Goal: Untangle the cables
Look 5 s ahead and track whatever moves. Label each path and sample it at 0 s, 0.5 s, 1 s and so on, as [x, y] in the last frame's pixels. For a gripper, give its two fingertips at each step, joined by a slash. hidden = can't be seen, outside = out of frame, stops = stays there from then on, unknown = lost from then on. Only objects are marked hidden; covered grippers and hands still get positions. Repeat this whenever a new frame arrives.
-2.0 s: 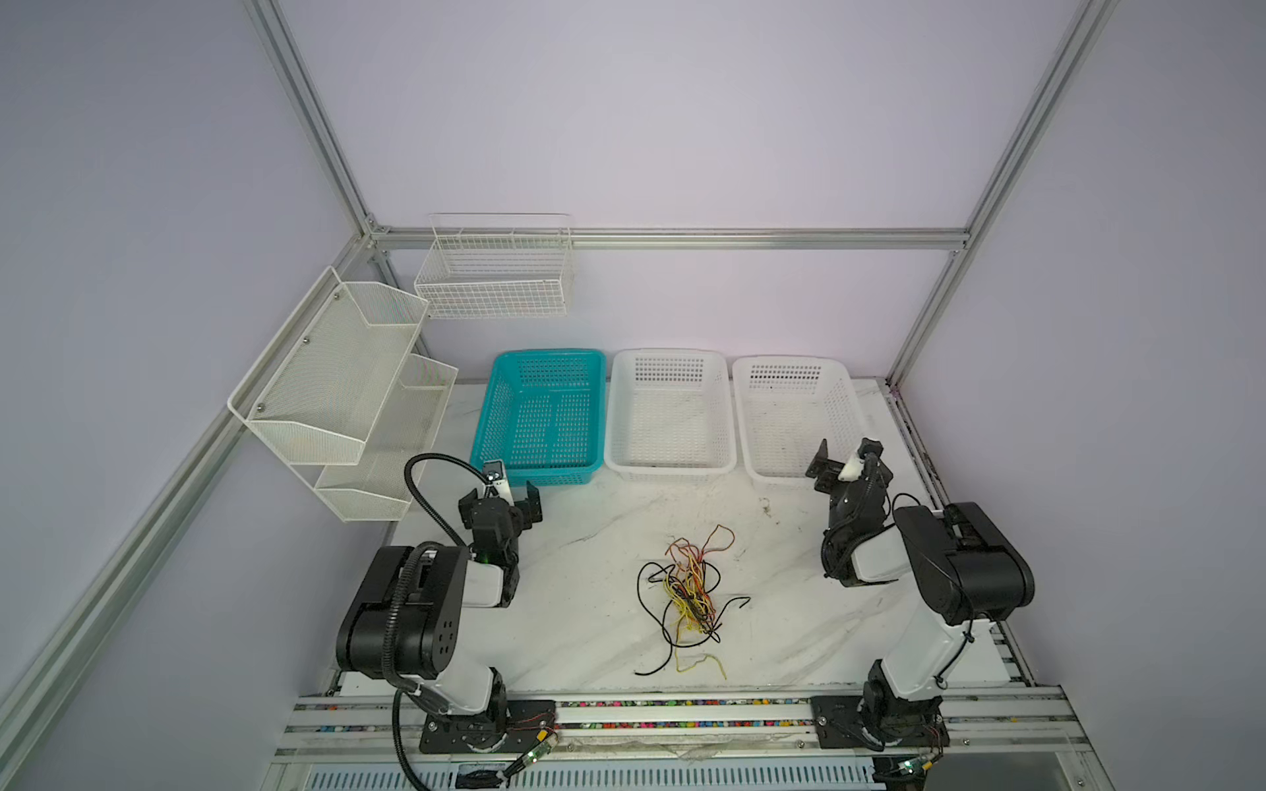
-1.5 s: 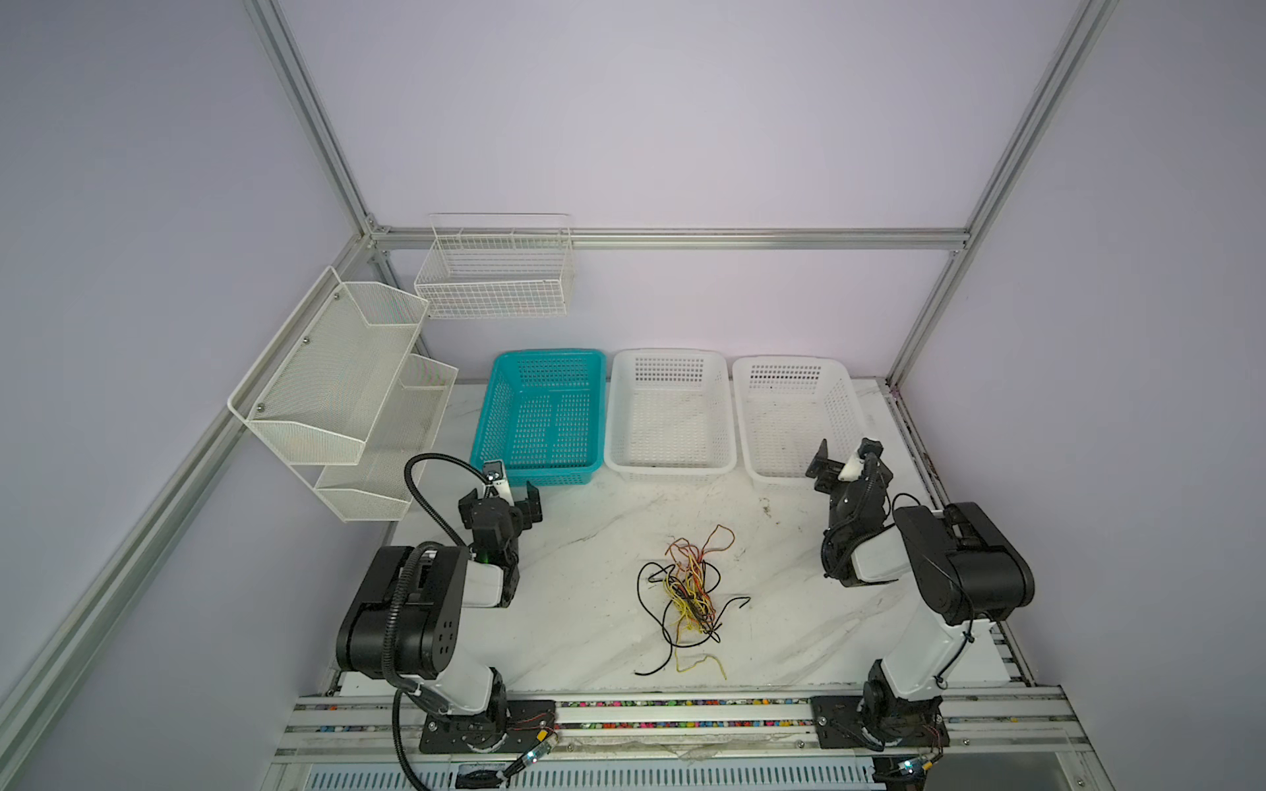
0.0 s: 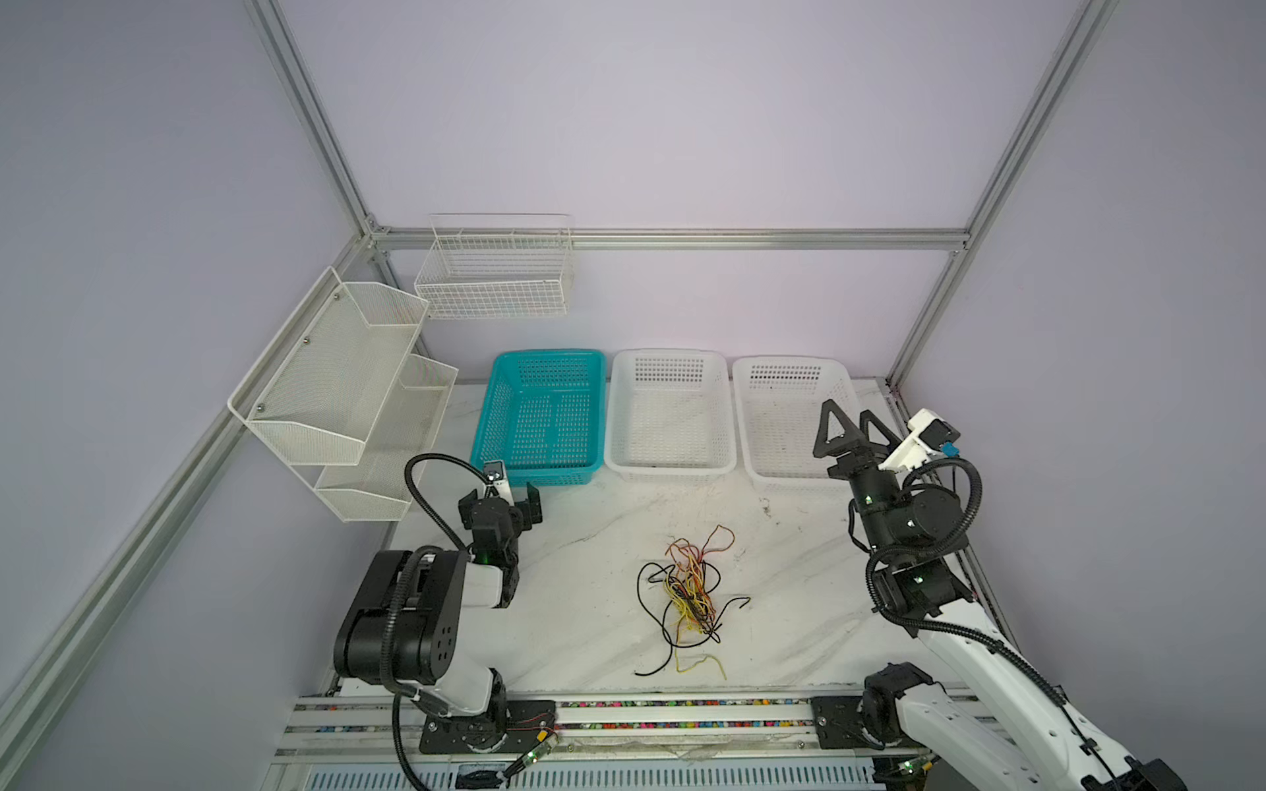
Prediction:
black cable: [688, 597] [688, 597] [688, 597] [688, 597] [688, 597] [669, 589] [649, 587] [649, 564] [653, 564] [661, 568] [655, 575]
black cable: [690, 601] [690, 601] [690, 601] [690, 601] [690, 601] [667, 593] [646, 594] [644, 566] [647, 566] [655, 570] [649, 577]
black cable: [661, 613] [661, 613] [661, 613] [661, 613] [661, 613] [647, 605] [624, 607] [626, 581] [629, 579] [639, 584] [639, 589]
red cable: [694, 566] [694, 566] [694, 566] [694, 566] [692, 566] [672, 561] [661, 569] [661, 549] [665, 546] [675, 550] [671, 556]
yellow cable: [692, 611] [692, 611] [692, 611] [692, 611] [692, 611] [671, 602] [649, 606] [649, 584] stops
robot's left gripper: [478, 490]/[528, 485] [473, 461]/[525, 450] [505, 477]/[540, 459] [529, 535]/[565, 512] [548, 574]/[592, 552] [587, 572]/[632, 557] [621, 565]/[659, 552] [625, 573]/[651, 562] [634, 568]/[644, 563] [640, 566]/[642, 566] [631, 567]/[632, 567]
robot's right gripper: [825, 403]/[860, 413] [749, 441]/[784, 445] [713, 508]/[747, 505] [697, 570]/[724, 565] [694, 593]/[715, 588] [674, 578]/[680, 576] [653, 584]/[656, 583] [655, 561]/[658, 560] [661, 565]/[664, 564] [669, 568]/[672, 567] [686, 568]/[693, 567]

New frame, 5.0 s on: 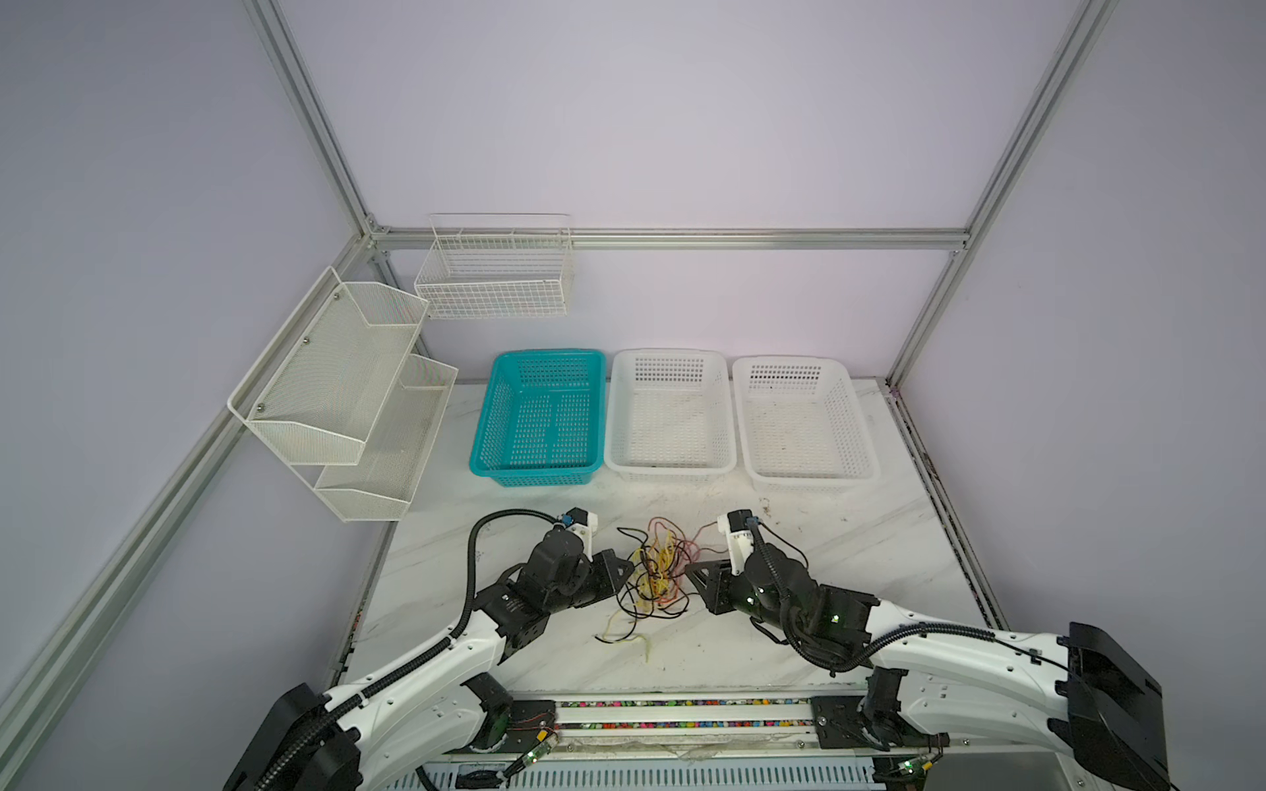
black cable: [655, 575] [641, 568] [643, 566] [646, 568] [652, 564] [666, 546] [686, 529] [694, 527] [715, 537] [727, 543] [726, 542]
black cable: [649, 577] [635, 568] [637, 566] [641, 570] [642, 569] [649, 564] [659, 567] [670, 571] [714, 573] [738, 578] [734, 585]
black cable: [639, 589] [625, 577] [627, 575] [629, 577] [631, 577] [639, 577] [646, 576] [655, 583] [693, 590] [718, 590] [722, 587]
red cable: [671, 556] [655, 552] [655, 552] [655, 552] [657, 551] [670, 538] [676, 526] [681, 527] [701, 533] [710, 547] [704, 565]
yellow cable: [653, 583] [637, 581] [639, 579] [641, 579] [643, 578] [653, 573] [664, 564] [677, 566] [719, 564] [735, 564] [721, 567]
robot's left gripper: [631, 567]/[632, 567] [619, 563]/[620, 562] [622, 563]/[624, 562] [623, 564]/[624, 563] [622, 566]/[623, 565] [623, 566]/[624, 565] [624, 567]/[625, 566] [632, 563]/[633, 562] [603, 574]/[635, 564] [643, 561]/[673, 544] [671, 573]/[697, 557]
robot's right gripper: [686, 568]/[693, 567] [670, 576]/[687, 574] [659, 551]/[672, 554] [666, 544]/[675, 549] [664, 547]/[665, 547] [707, 496]/[708, 497] [738, 463]/[740, 463] [748, 460]/[750, 460] [728, 480]/[730, 480] [714, 491]/[715, 490] [711, 491]/[712, 490]

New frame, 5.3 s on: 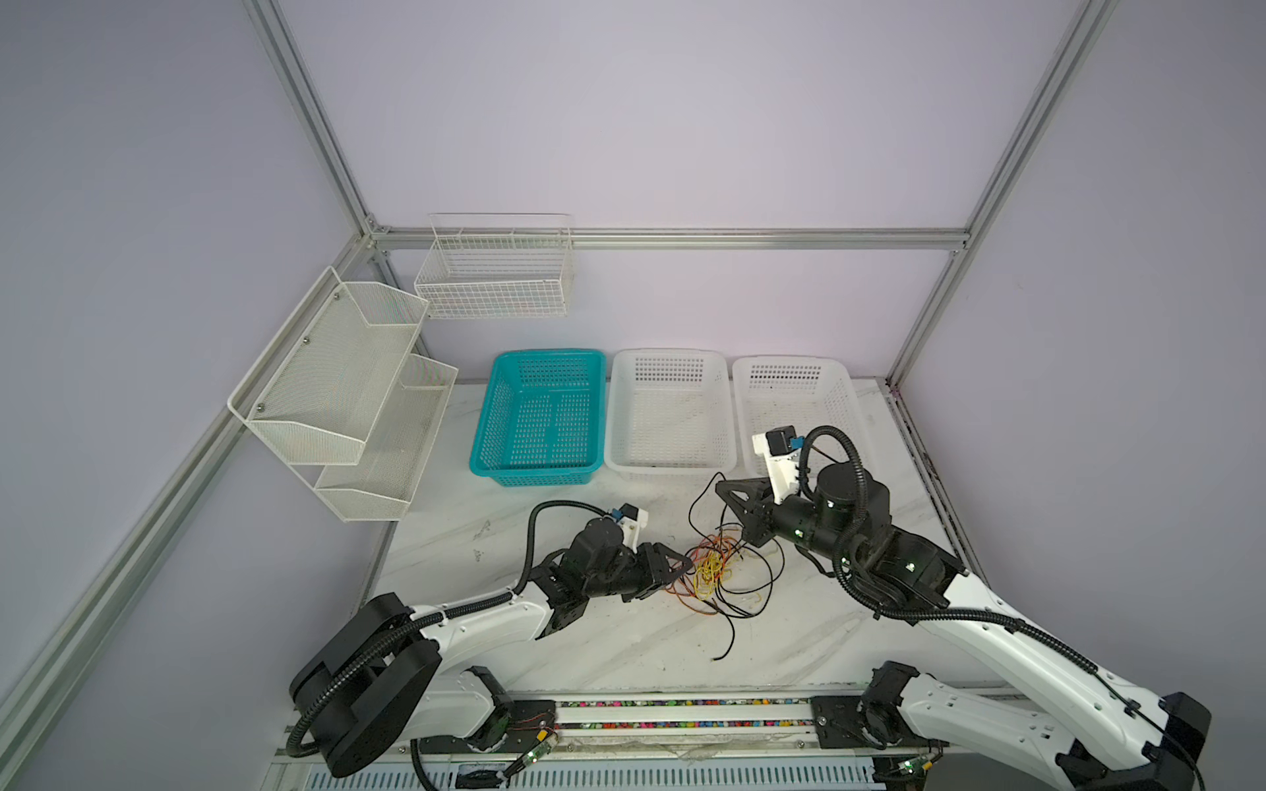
black cable: [726, 542] [722, 528] [767, 465] [800, 420] [831, 382] [746, 520] [724, 568] [721, 581] [723, 577] [749, 508] [775, 439]
black cable: [724, 585] [720, 581] [704, 583] [702, 579] [700, 575] [688, 575] [683, 581] [681, 581] [682, 581] [687, 581] [692, 580]
red cable: [700, 575] [694, 573] [675, 583] [670, 578] stops
yellow cable: [712, 570] [704, 566] [688, 573] stops
robot's left gripper: [677, 574]/[691, 565] [672, 578]/[673, 577] [649, 588]/[650, 588] stops
robot's right gripper: [717, 488]/[718, 487] [737, 464]/[738, 463] [815, 396]/[817, 395] [916, 315]/[918, 315] [933, 237]/[935, 238] [792, 445]/[794, 445] [738, 533]/[754, 533] [679, 573]/[699, 568] [678, 582]/[691, 579] [692, 558]/[694, 557] [752, 439]/[754, 438]

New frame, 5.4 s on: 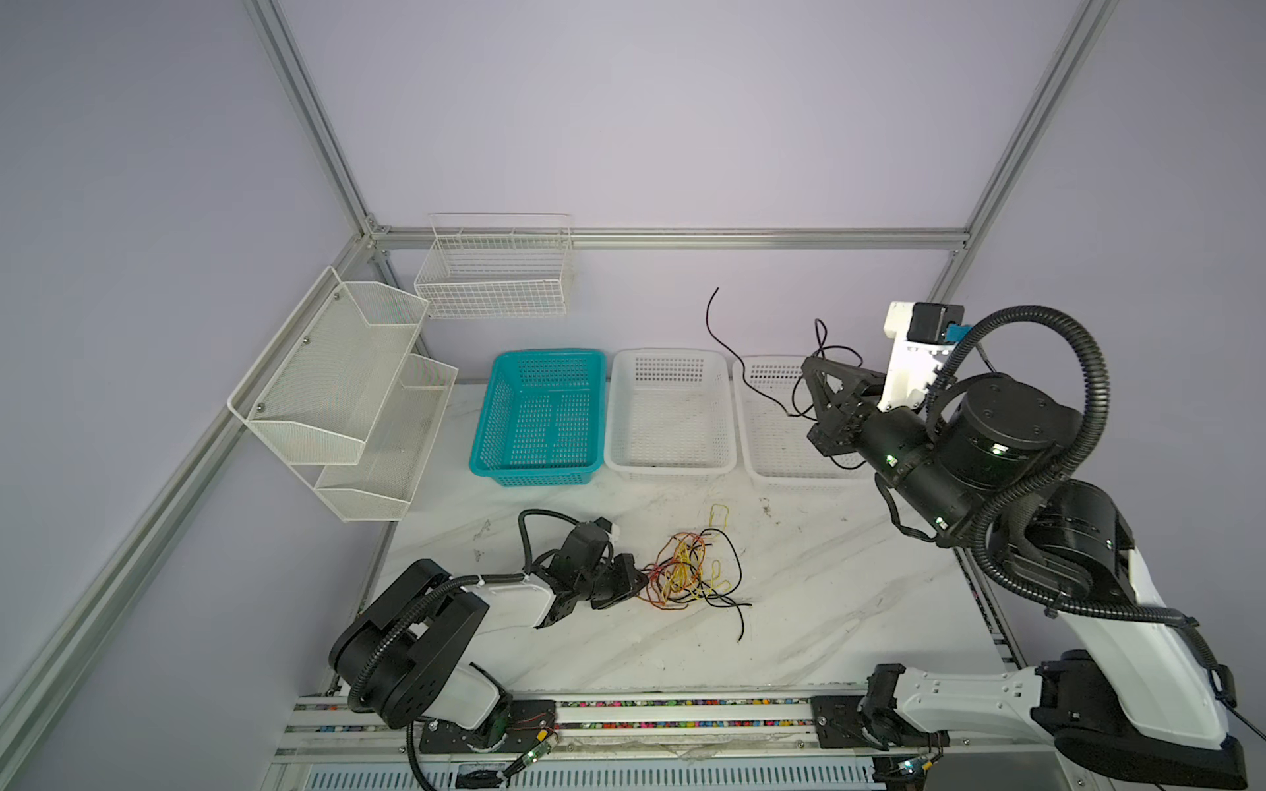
black cable: [795, 384] [823, 375] [828, 383] [802, 431] [790, 436] stops
black cable: [714, 581] [710, 579] [710, 579] [710, 579] [710, 579] [710, 579] [710, 579] [712, 575] [724, 532] [765, 442] [814, 375]
robot's right gripper: [801, 365]/[803, 365] [830, 303]/[832, 304] [830, 333]/[832, 334] [799, 391]/[800, 392] [787, 385]/[801, 391] [784, 380]/[809, 391] [726, 529]/[747, 530] [714, 554]/[725, 554] [743, 484]/[745, 484] [802, 393]/[804, 393] [892, 301]/[895, 301]

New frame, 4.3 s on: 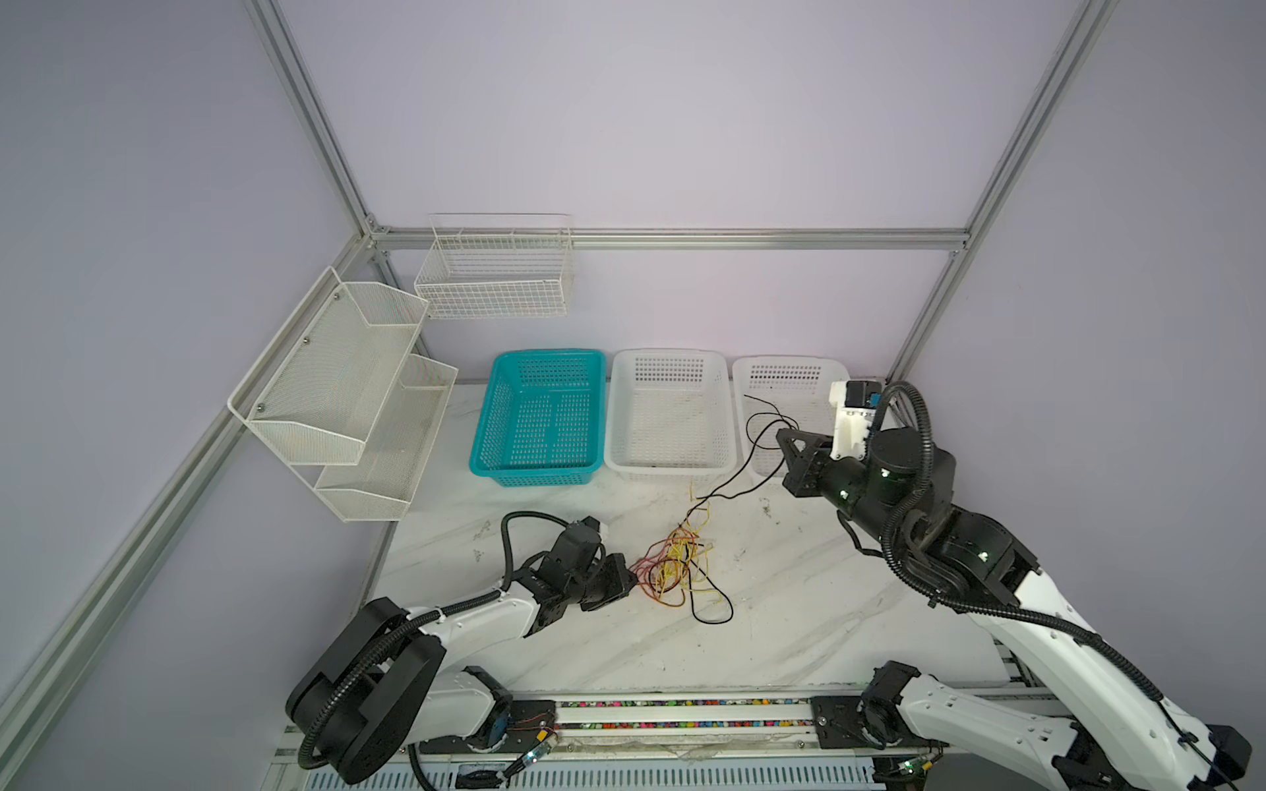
black cable: [738, 477] [805, 390] [827, 354] [809, 354] [819, 342] [817, 352] [812, 387] [801, 407] [791, 427] stops
robot's right gripper: [779, 433]/[781, 433] [859, 329]/[862, 330] [878, 295]/[881, 296] [856, 293]/[860, 294] [855, 283]/[858, 284] [862, 291]/[865, 292] [836, 341]/[839, 342] [809, 396]/[810, 397] [805, 416]/[810, 420] [809, 404]/[828, 419] [790, 430]/[810, 441]

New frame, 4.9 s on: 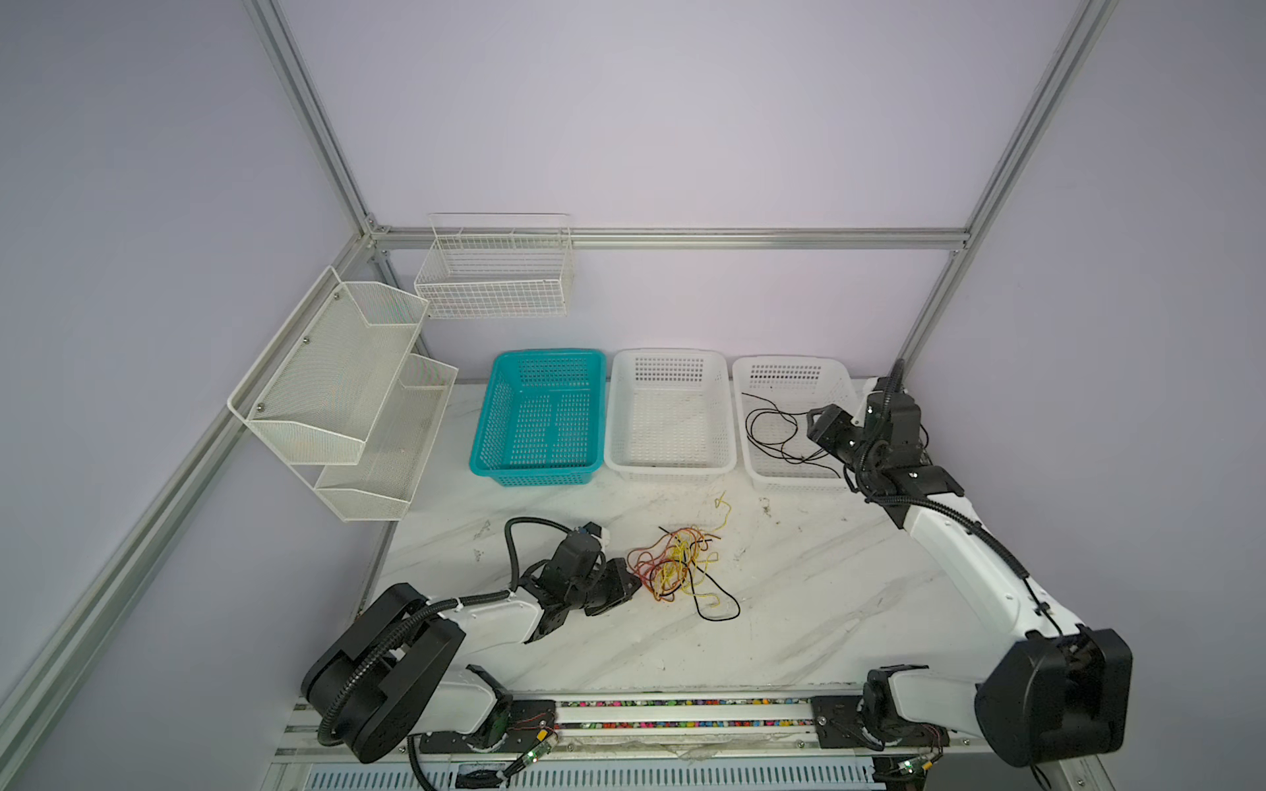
black cable: [702, 583] [702, 583] [702, 583] [701, 585] [700, 587] [707, 573] [724, 550] [753, 516] [791, 470] [831, 413] [841, 421]
robot's right gripper: [808, 413]/[828, 427] [748, 534]/[767, 541] [728, 600]/[746, 611] [714, 614]/[734, 624] [716, 609]/[726, 614] [728, 594]/[729, 595] [758, 536]/[760, 537] [791, 491]/[793, 491] [834, 445]/[836, 446] [881, 391]/[884, 392] [889, 357]/[892, 358]

